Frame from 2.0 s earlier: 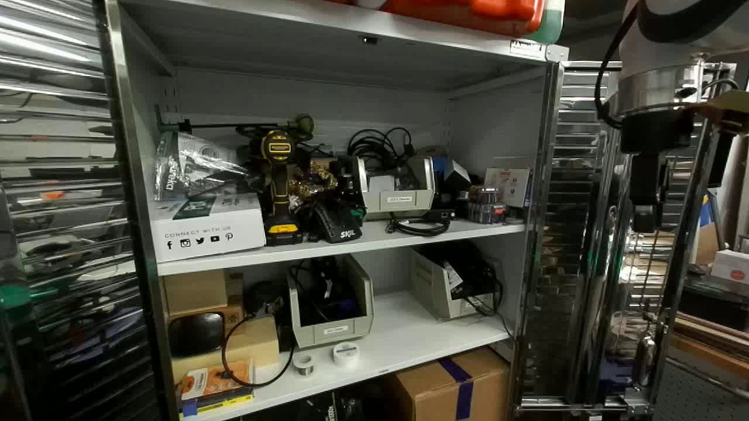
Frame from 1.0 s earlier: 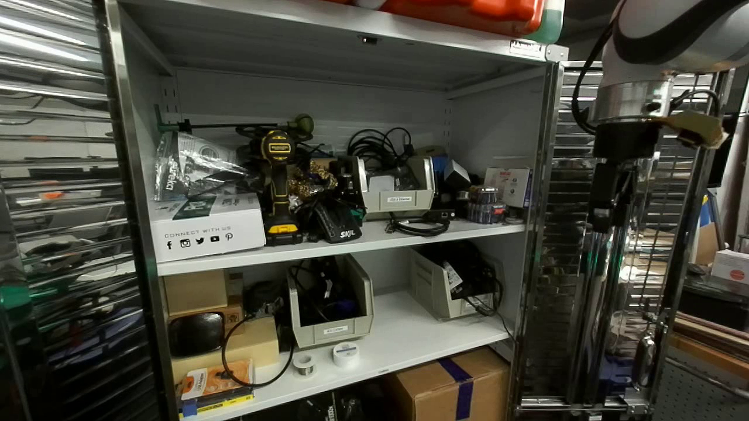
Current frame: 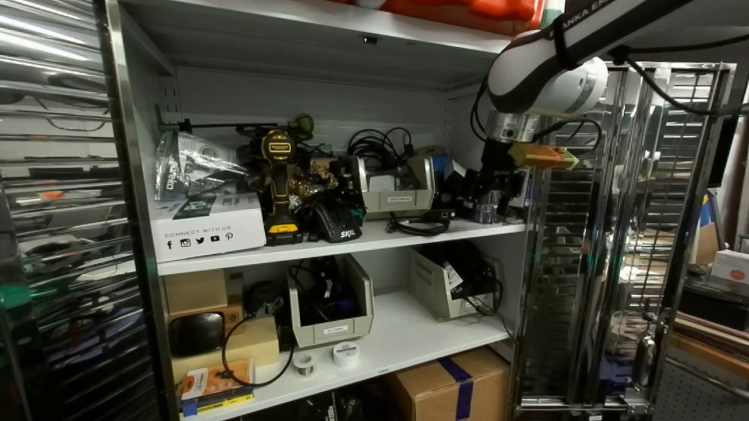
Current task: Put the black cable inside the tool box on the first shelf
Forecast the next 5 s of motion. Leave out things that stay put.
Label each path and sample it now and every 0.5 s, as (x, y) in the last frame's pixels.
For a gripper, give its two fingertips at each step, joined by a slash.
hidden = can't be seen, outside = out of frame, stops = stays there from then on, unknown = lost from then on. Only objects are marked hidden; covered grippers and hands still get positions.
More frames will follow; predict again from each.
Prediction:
coiled black cable: (418, 226) (418, 226) (418, 226) (418, 226) (418, 226) (418, 226) (418, 230) (421, 229) (449, 220) (452, 190) (428, 147)
gripper: (499, 215)/(470, 219) (478, 214)/(449, 216) (464, 214)/(436, 219) (455, 219)/(428, 224) (455, 226)/(427, 231) (452, 229)/(433, 233) (448, 230)/(445, 231) (447, 224)/(445, 225) (474, 211)/(472, 212) (478, 173)/(477, 175) (451, 128)/(449, 130)

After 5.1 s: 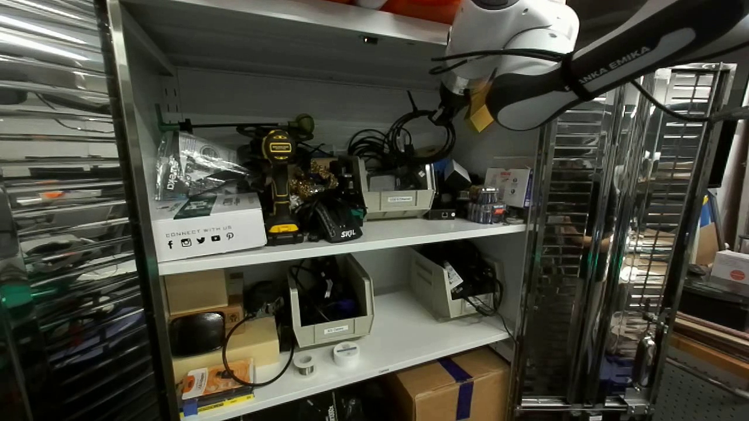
coiled black cable: (420, 136) (412, 127) (409, 141) (420, 178) (409, 162) (390, 144) (385, 150) (384, 157) (382, 163) stops
gripper: (446, 121)/(444, 123) (437, 112)/(435, 114) (431, 118)/(429, 120) (442, 163)/(441, 165) (429, 146)/(427, 148) (410, 126)/(408, 128) (406, 133)/(405, 135) (406, 132)/(397, 144) (403, 142)/(383, 163) (431, 164)/(410, 185) (503, 195)/(481, 213)

